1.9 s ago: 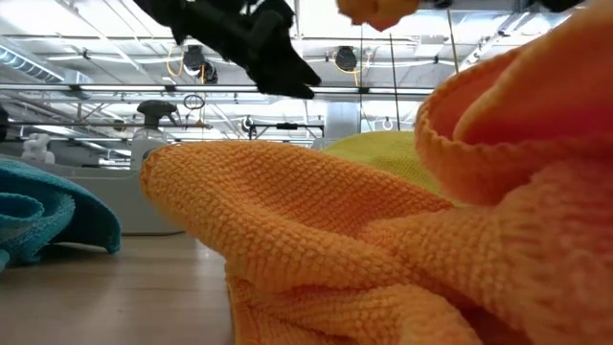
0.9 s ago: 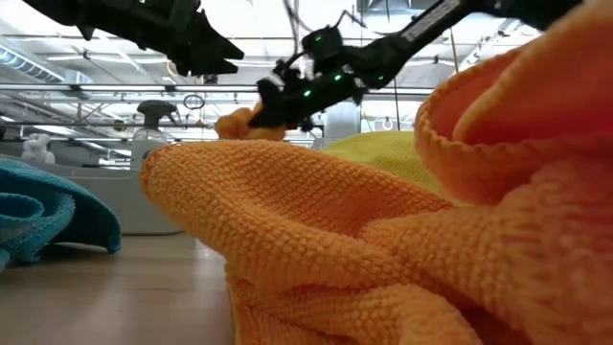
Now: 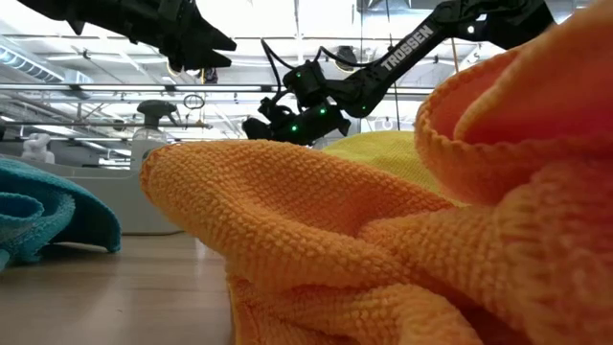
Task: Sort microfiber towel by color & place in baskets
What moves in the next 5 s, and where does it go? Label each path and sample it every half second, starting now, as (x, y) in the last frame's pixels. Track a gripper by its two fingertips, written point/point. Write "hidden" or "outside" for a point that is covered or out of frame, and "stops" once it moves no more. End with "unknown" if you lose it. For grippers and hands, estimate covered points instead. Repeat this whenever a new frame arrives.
robot's left gripper: (230, 62)/(235, 48) (229, 65)/(234, 51) (230, 64)/(234, 49) (230, 60)/(235, 46) (233, 67)/(237, 54) (247, 87)/(251, 86) (241, 149)/(242, 149) (247, 175)/(247, 175) (252, 129)/(252, 129) (240, 176)/(241, 176) (246, 145)/(247, 145)
robot's right gripper: (238, 162)/(248, 164) (242, 152)/(255, 156) (249, 139)/(255, 141) (259, 147)/(259, 147) (263, 158)/(263, 158) (308, 107)/(308, 107) (364, 71)/(364, 71) (403, 67)/(403, 67) (430, 80)/(430, 80) (514, 116)/(495, 128) outside/(507, 116)

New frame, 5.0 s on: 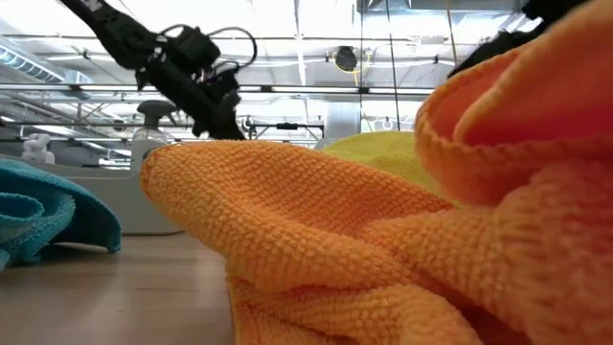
orange microfiber towel: (436, 220) (438, 220) (383, 212) (359, 168) (366, 67) (357, 22) (339, 19) (334, 20) (322, 38) (263, 81) (218, 131)
yellow microfiber towel: (407, 195) (408, 196) (370, 205) stops
robot's left gripper: (246, 145)/(247, 145) (262, 103)/(263, 102) (269, 90)/(270, 89) (283, 51)/(283, 51) outside outside outside outside (325, 6)/(325, 5) (266, 66)/(266, 66) (214, 128)/(215, 128)
robot's right gripper: outside/(507, 116) outside/(578, 194) (471, 283)/(449, 282) (423, 90)/(423, 90) outside outside outside outside (343, 4)/(346, 10) (387, 60)/(392, 64) (398, 48)/(400, 55)

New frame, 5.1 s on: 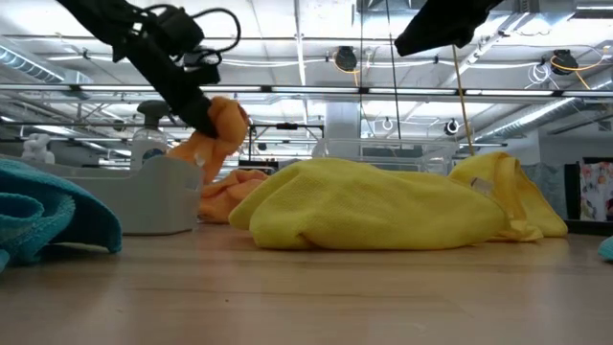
orange microfiber towel: (211, 141) (218, 163) (224, 167) (224, 171) (223, 177) (224, 175) (226, 172) (226, 172) (222, 180) stops
robot's left gripper: (214, 134)/(214, 135) (208, 163)/(209, 167) (218, 115)/(223, 123) (233, 168)/(233, 168) (221, 171)/(221, 172) (226, 128)/(226, 128) (216, 144)/(216, 143) (239, 140)/(240, 141) (232, 196)/(232, 196) (231, 185)/(232, 186) (235, 157)/(237, 157)
robot's right gripper: (397, 47)/(399, 54) (397, 47)/(399, 54) (396, 48)/(399, 55) (393, 60)/(396, 65) (390, 60)/(392, 65) (384, 55)/(387, 60) (388, 59)/(390, 64) stops

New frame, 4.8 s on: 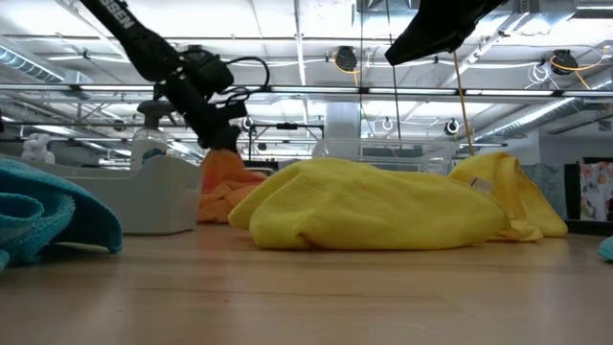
yellow microfiber towel: (367, 207) (367, 207) (367, 207) (367, 207) (367, 207) (367, 207) (367, 207) (367, 207) (364, 208) (347, 209) (331, 211)
robot's left gripper: (240, 168)/(240, 168) (222, 154)/(226, 154) (221, 171)/(221, 171) (218, 184)/(218, 184) (206, 162)/(206, 162) (176, 158)/(176, 158) (188, 155)/(188, 155) (230, 104)/(229, 103) (260, 69)/(259, 68) (268, 67)/(267, 66) (284, 91)/(283, 90)
robot's right gripper: (388, 59)/(390, 63) (391, 63)/(393, 67) (389, 61)/(392, 66) (391, 63)/(393, 68) (392, 64)/(394, 69) (392, 64)/(394, 69) (392, 64)/(394, 69) (399, 113)/(396, 118) (431, 207)/(406, 193) (387, 265)/(374, 247) (374, 245)/(373, 245)

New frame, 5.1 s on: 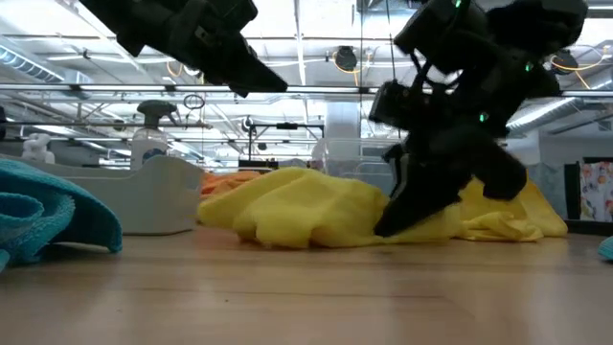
yellow microfiber towel: (328, 211) (372, 150) (352, 59) (371, 52) (359, 54) (352, 53) (354, 53) (354, 54) (371, 46) (385, 57) (387, 104)
robot's left gripper: (286, 87)/(285, 87) (301, 45)/(294, 34) (328, 47)/(328, 32) (364, 37)/(367, 35) (349, 30)/(349, 29) (347, 36)/(347, 35) (348, 29)/(347, 28) (348, 24)/(348, 23) (333, 44)/(324, 35) (315, 66)/(306, 62) (314, 67)/(306, 63)
robot's right gripper: (376, 231)/(376, 230) (372, 94)/(372, 94) (364, 18)/(364, 18) outside (403, 27)/(401, 31) outside (361, 16)/(361, 16) (360, 43)/(359, 45) (375, 25)/(375, 25) (393, 43)/(393, 42) (389, 91)/(389, 91)

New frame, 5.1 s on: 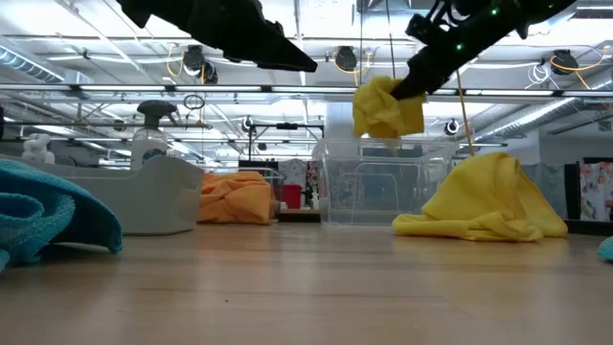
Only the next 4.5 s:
yellow microfiber towel: (388, 112) (405, 138) (399, 154) (390, 170) (399, 202) stops
yellow microfiber towel: (485, 203) (485, 203) (485, 203) (485, 203) (485, 203) (483, 205) (482, 206) (468, 217) (455, 216) (440, 165)
robot's left gripper: (315, 68)/(307, 63) (324, 69)/(318, 64) (330, 73)/(326, 69) (331, 75)/(327, 71) (330, 76)/(326, 72) (331, 74)/(327, 70) (332, 72)/(328, 68) (332, 72)/(328, 68) (332, 72)/(328, 67) (352, 48)/(349, 38)
robot's right gripper: (392, 97)/(392, 97) (407, 123)/(407, 123) (402, 139)/(402, 138) (390, 153)/(394, 152) (401, 136)/(409, 135) (465, 123)/(471, 129) (474, 158)/(485, 162) (475, 239)/(478, 232) (471, 238)/(471, 238) (444, 166)/(444, 166)

